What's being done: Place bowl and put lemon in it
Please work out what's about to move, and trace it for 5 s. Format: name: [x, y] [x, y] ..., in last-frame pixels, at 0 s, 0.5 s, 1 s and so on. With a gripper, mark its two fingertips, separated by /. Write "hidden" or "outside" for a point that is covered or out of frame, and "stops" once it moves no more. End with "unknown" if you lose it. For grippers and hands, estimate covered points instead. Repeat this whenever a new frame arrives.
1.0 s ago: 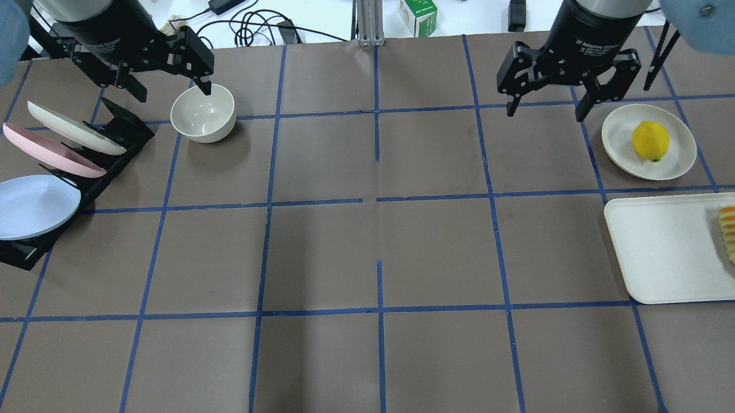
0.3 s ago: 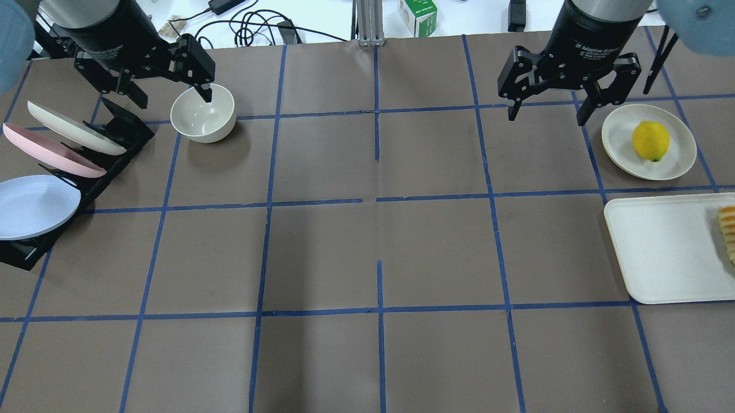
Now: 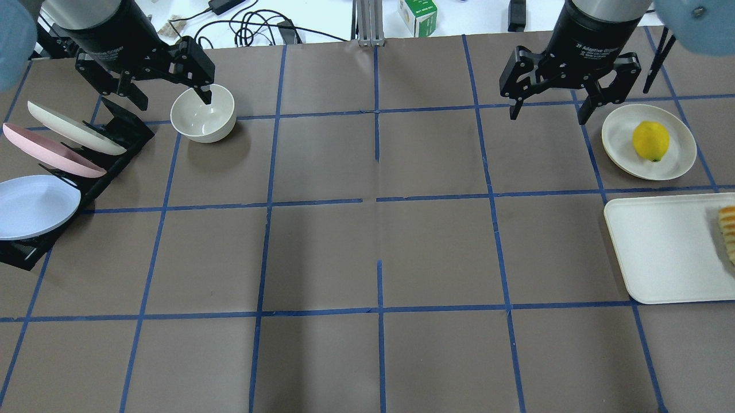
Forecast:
white bowl: [203, 112] [203, 112] [203, 112] [203, 112] [204, 112] [206, 111] [209, 110] [239, 106] [300, 125] [352, 155] [366, 166]
yellow lemon: [651, 140] [651, 140] [651, 140] [651, 140] [651, 140] [651, 140] [651, 140] [656, 139] [666, 131] [666, 119] [613, 118]
robot's left gripper: [149, 105]/[207, 99] [134, 109]/[183, 105] [139, 99]/[179, 100] [149, 99]/[186, 97] [164, 111]/[198, 108] [180, 120]/[195, 119] [186, 118]/[186, 118] [207, 109]/[207, 109] [273, 133]/[273, 133] [329, 162]/[329, 162] [343, 181]/[343, 181]
robot's right gripper: [515, 116]/[577, 121] [535, 103]/[595, 109] [601, 90]/[655, 93] [631, 99]/[679, 96] [641, 117]/[684, 114] [637, 131]/[678, 128] [635, 137]/[675, 135] [640, 138]/[667, 137] [650, 127]/[680, 126] [649, 113]/[682, 116] [592, 104]/[625, 108]

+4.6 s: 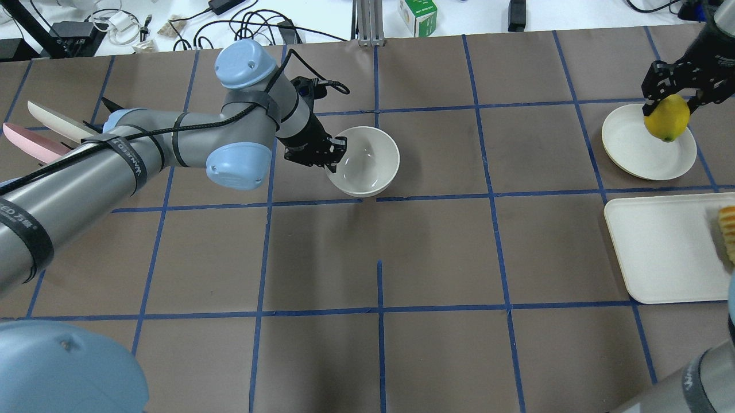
white bowl: [363, 162] [366, 167] [370, 173] [373, 179] stops
yellow lemon: [666, 117] [599, 118] [533, 119] [466, 119] [407, 142] [388, 159] [379, 173] [374, 182] stops
robot's left gripper: [333, 169]/[333, 169] [344, 182]/[344, 182] [324, 171]/[351, 167] [266, 145]/[311, 141] [195, 137]/[250, 139] [164, 132]/[222, 132] [166, 133]/[223, 132] [170, 136]/[227, 135] stops
robot's right gripper: [646, 112]/[680, 115] [571, 104]/[604, 108] [500, 109]/[533, 113] [451, 116]/[483, 118] [394, 137]/[424, 139] [369, 161]/[397, 162] [363, 174]/[390, 175] [358, 173]/[394, 175] [398, 135]/[442, 139] [505, 91]/[559, 95] [523, 93]/[582, 97]

